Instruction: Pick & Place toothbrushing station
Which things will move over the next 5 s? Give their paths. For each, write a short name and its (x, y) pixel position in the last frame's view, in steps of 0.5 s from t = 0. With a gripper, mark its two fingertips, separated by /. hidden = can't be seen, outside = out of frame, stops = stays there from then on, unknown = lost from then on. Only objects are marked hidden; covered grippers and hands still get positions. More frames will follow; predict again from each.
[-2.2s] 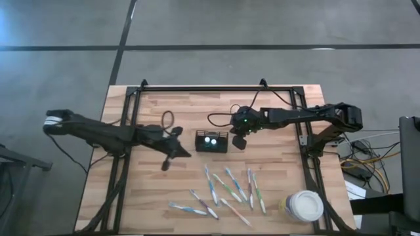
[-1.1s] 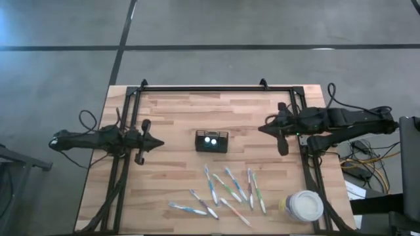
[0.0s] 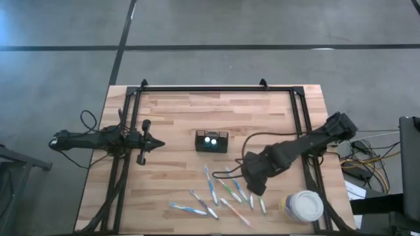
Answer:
green and white toothbrush: (259, 193) (259, 193) (259, 193) (259, 193) (261, 192) (260, 182) (249, 162) (241, 145) (248, 135) (263, 129) (265, 133)
robot's right gripper: (257, 178)/(260, 172) (255, 183)/(259, 175) (254, 186)/(259, 180) (255, 192)/(260, 187) (257, 191)/(260, 188) (256, 183)/(256, 183) (246, 164)/(246, 164) (239, 145)/(239, 145) (251, 133)/(252, 133) (266, 133)/(266, 133) (266, 133)/(266, 132)

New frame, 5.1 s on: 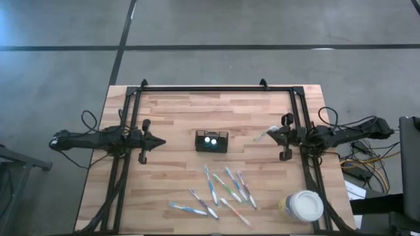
green and white toothbrush: (265, 134) (249, 128) (232, 122) (226, 123) (224, 128) (223, 132) stops
robot's right gripper: (268, 131)/(268, 131) (255, 122)/(255, 122) (228, 118)/(228, 118) (227, 124)/(227, 124) (223, 126)/(223, 126) (221, 130)/(221, 130) (221, 132)/(221, 132) (220, 132)/(221, 127) (223, 136)/(224, 130) (243, 137)/(243, 134) (252, 142)/(252, 142)

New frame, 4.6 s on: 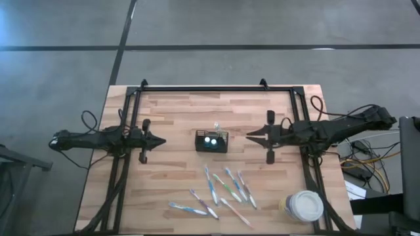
blue and white toothbrush: (188, 209) (188, 209) (188, 209) (188, 209) (188, 209) (188, 209) (188, 209) (186, 206) (181, 191) (191, 168) (202, 145)
robot's left gripper: (165, 142)/(165, 142) (165, 141)/(165, 142) (167, 145)/(167, 145) (179, 161)/(179, 162) (181, 191)/(178, 200) (179, 200)/(174, 210) (184, 205)/(180, 215) (181, 205)/(181, 206) (175, 186)/(175, 186) (179, 140)/(179, 140) (196, 129)/(196, 129)
robot's right gripper: (247, 138)/(247, 136) (255, 140)/(255, 140) (260, 139)/(260, 139) (261, 138)/(261, 138) (260, 140)/(260, 140) (260, 140)/(260, 140) (261, 139)/(261, 139) (261, 140)/(261, 140) (260, 140)/(260, 140) (255, 145)/(255, 145) (238, 138)/(241, 130)

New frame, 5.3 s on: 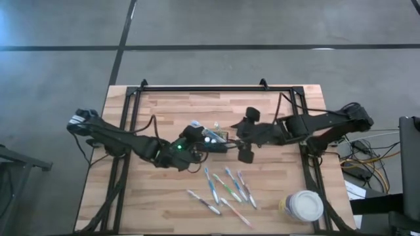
blue and white toothbrush: (208, 132) (212, 130) (212, 127) (213, 125) (219, 122) (231, 119) (241, 121) (232, 126) (221, 128) (210, 128) (210, 129)
robot's left gripper: (202, 126)/(202, 126) (205, 124)/(205, 124) (205, 120)/(205, 120) (206, 120)/(206, 120) (203, 120)/(203, 122) (184, 130)/(184, 135) (173, 133)/(172, 136) (177, 125)/(177, 126) (193, 120)/(193, 126) (205, 116)/(204, 131) (214, 122)/(211, 135)
robot's right gripper: (228, 140)/(231, 128) (226, 138)/(227, 127) (224, 141)/(225, 130) (223, 134)/(223, 130) (226, 130)/(226, 130) (240, 125)/(240, 124) (243, 127)/(243, 126) (231, 129)/(231, 128) (214, 130)/(214, 129) stops

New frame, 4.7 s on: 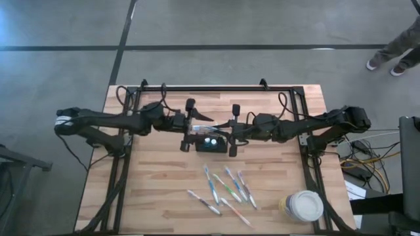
blue and white toothbrush: (210, 128) (209, 129) (203, 128) (191, 128) (183, 131) (179, 130) (173, 132) (167, 134) (166, 129) (185, 129) (195, 130)
robot's left gripper: (211, 117)/(209, 133) (213, 125)/(212, 132) (208, 127)/(208, 128) (192, 124)/(192, 125) (184, 127)/(184, 128) (184, 126)/(184, 127) (180, 128)/(180, 129) (170, 132)/(170, 133) (171, 126)/(171, 127) (192, 126)/(192, 127) (203, 127)/(203, 128)
robot's right gripper: (211, 129)/(211, 128) (211, 129)/(211, 128) (214, 134)/(214, 131) (251, 123)/(251, 120) (278, 126)/(278, 125) (276, 131)/(276, 131) (272, 134)/(272, 134) stops

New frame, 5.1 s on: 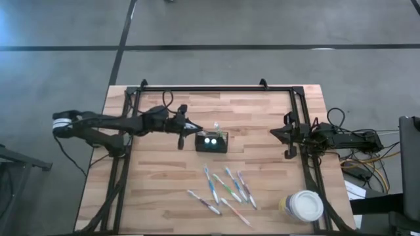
blue and white toothbrush: (196, 130) (196, 131) (200, 134) (201, 136) stops
robot's left gripper: (203, 126)/(203, 127) (202, 126)/(202, 127) (206, 130)/(206, 131) (206, 131)/(206, 133) (206, 128)/(206, 137) (199, 117)/(200, 130) (173, 116)/(174, 126) (167, 132)/(167, 132) (168, 135)/(168, 135) stops

